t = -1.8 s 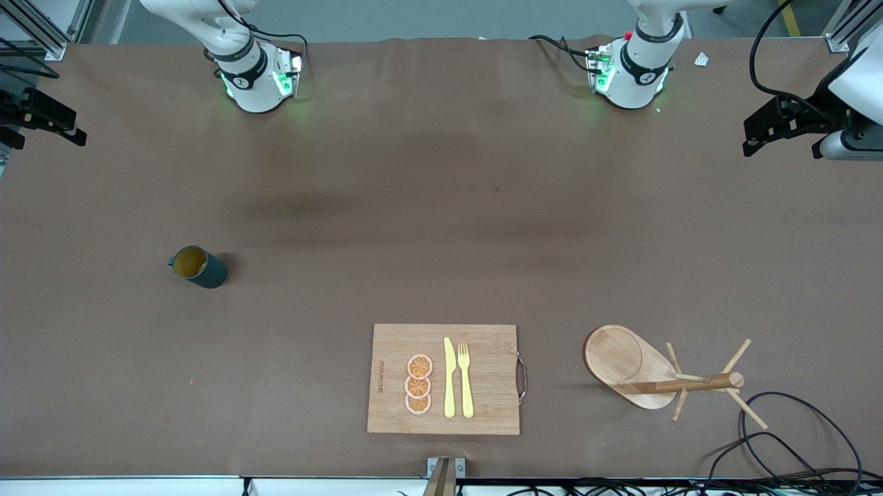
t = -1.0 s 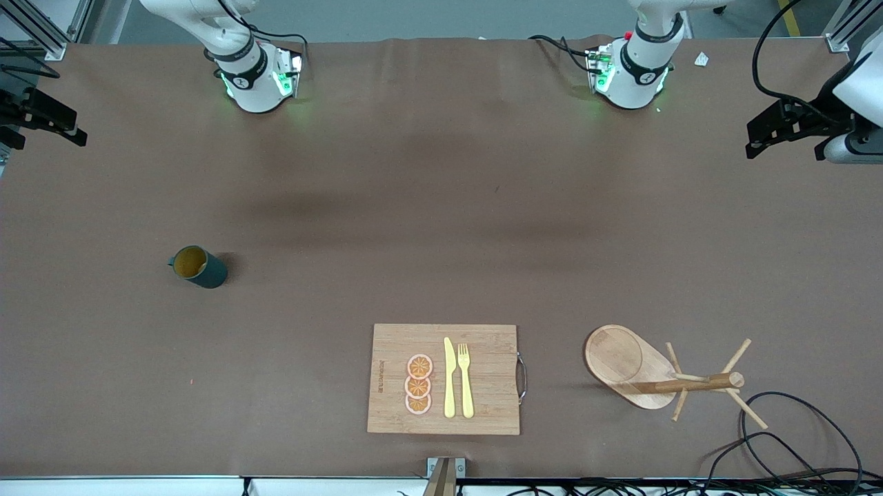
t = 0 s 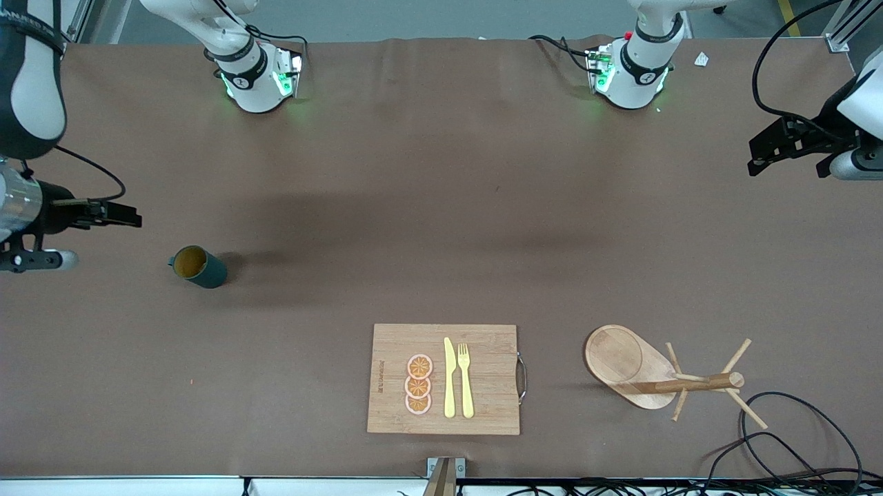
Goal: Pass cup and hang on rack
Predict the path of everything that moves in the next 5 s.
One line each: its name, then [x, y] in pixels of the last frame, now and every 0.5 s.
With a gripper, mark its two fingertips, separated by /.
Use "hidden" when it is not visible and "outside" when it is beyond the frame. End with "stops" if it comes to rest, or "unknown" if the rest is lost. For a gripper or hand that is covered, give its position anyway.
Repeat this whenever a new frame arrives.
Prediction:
dark teal cup with yellow inside: [199, 266] [199, 266] [199, 266] [199, 266] [201, 266] [226, 260] [268, 252] [351, 236] [408, 233] [428, 230] [440, 227]
robot's left gripper: [752, 171]/[815, 172] [770, 177]/[832, 176] [772, 177]/[834, 176] [771, 175]/[834, 174] [758, 173]/[821, 174] [760, 176]/[822, 177] [769, 179]/[831, 178] [776, 195]/[839, 194] [774, 200]/[836, 199] [764, 201]/[826, 201] [762, 197]/[824, 198]
robot's right gripper: [89, 223]/[137, 221] [138, 253]/[179, 245] [143, 278]/[178, 260] [160, 281]/[190, 264] [180, 274]/[189, 269] [195, 269]/[196, 269] [246, 256]/[247, 256] [336, 233]/[338, 233] [393, 227]/[395, 228] [420, 224]/[422, 224] [424, 222]/[429, 223]

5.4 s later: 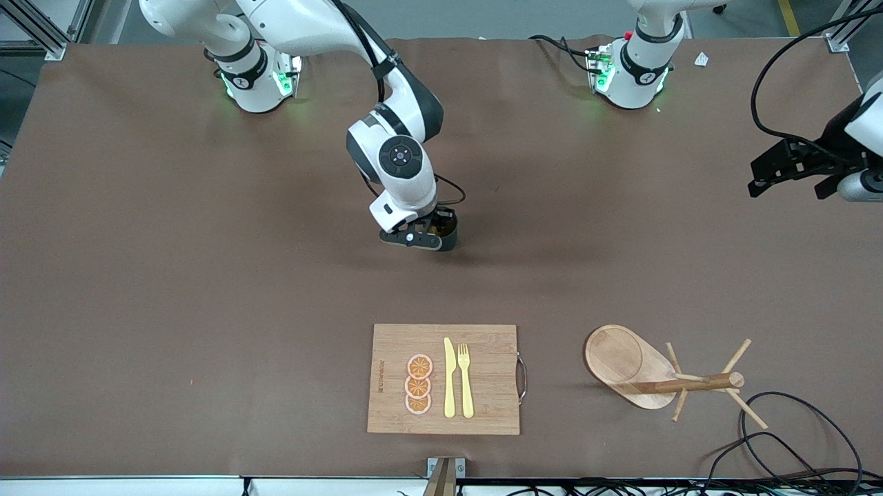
robot's left gripper: [753, 192]/[814, 194] [741, 188]/[801, 188] [637, 204]/[691, 199] [528, 206]/[577, 195] [464, 192]/[506, 176] [438, 198]/[473, 178] [424, 204]/[456, 184] [411, 209]/[441, 188] [406, 218]/[435, 198] [413, 223]/[441, 203] [418, 229]/[445, 209]
robot's right gripper: [415, 224]/[439, 227] [351, 223]/[392, 228] [182, 250]/[228, 246] [90, 238]/[140, 235] [52, 223]/[104, 220] [33, 226]/[89, 222] [34, 218]/[90, 215] [30, 207]/[86, 208] [28, 170]/[85, 171] [30, 157]/[85, 157] [28, 161]/[83, 161]

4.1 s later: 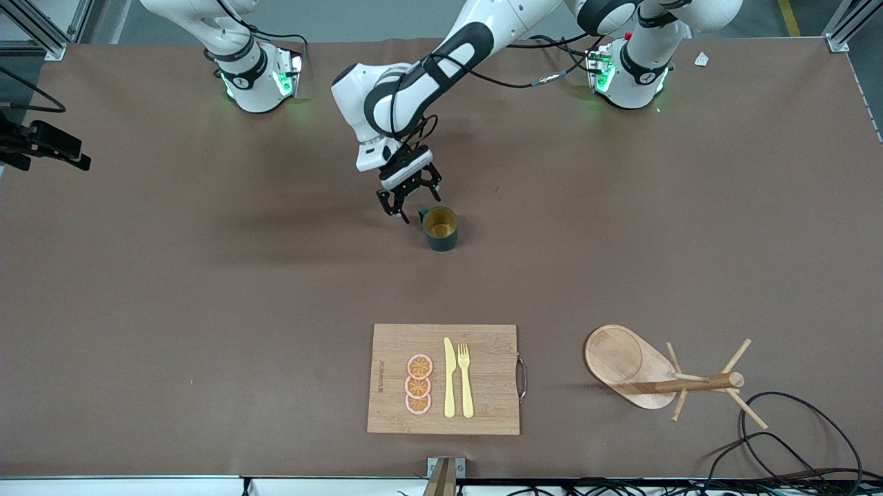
dark teal cup with yellow inside: [440, 227] [440, 227] [440, 227] [440, 227] [440, 227] [440, 227] [440, 227] [440, 225] [435, 221] [450, 224] [498, 251]
robot's left gripper: [409, 221]/[438, 201] [414, 224]/[441, 204] [417, 228]/[444, 208] [421, 231]/[446, 211] [421, 231]/[445, 211] [423, 226]/[442, 210] [424, 222]/[437, 211] [426, 219]/[432, 214] [418, 214]/[424, 209] [422, 210]/[429, 204] [463, 224]/[469, 216]
robot's right gripper: [31, 165]/[87, 164] [29, 158]/[85, 157] [26, 162]/[82, 162] [24, 161]/[81, 161] [25, 153]/[81, 153] [20, 152]/[78, 152] stops

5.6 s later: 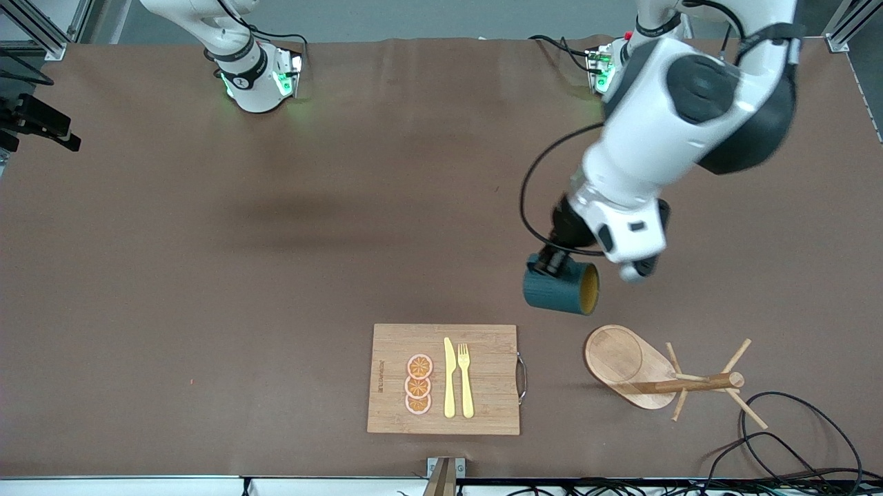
dark teal cup with yellow inside: [560, 285] [617, 322] [638, 352] [636, 367] [651, 373] [669, 379] [667, 379] [673, 377] stops
robot's left gripper: [539, 271]/[543, 261] [606, 307]/[607, 296] [632, 340]/[631, 329] [634, 356]/[632, 345] [650, 365]/[647, 353] [672, 372]/[668, 360] [671, 370]/[668, 358] [678, 367]/[674, 356] stops

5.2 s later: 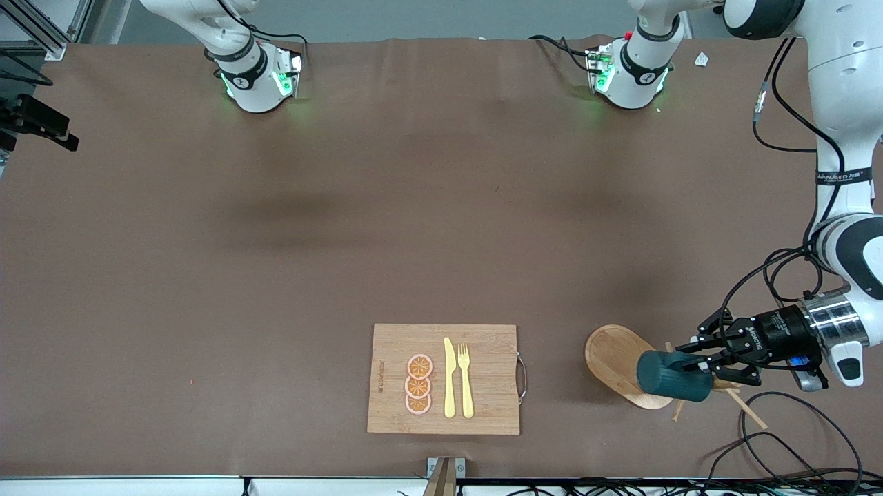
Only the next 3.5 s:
robot's left gripper: [684, 367]/[679, 354] [699, 382]/[682, 337] [694, 358]/[692, 316] [658, 315]/[690, 287] [693, 250]/[746, 234] [738, 195]/[798, 189] [736, 162]/[794, 158] [737, 148]/[797, 147]

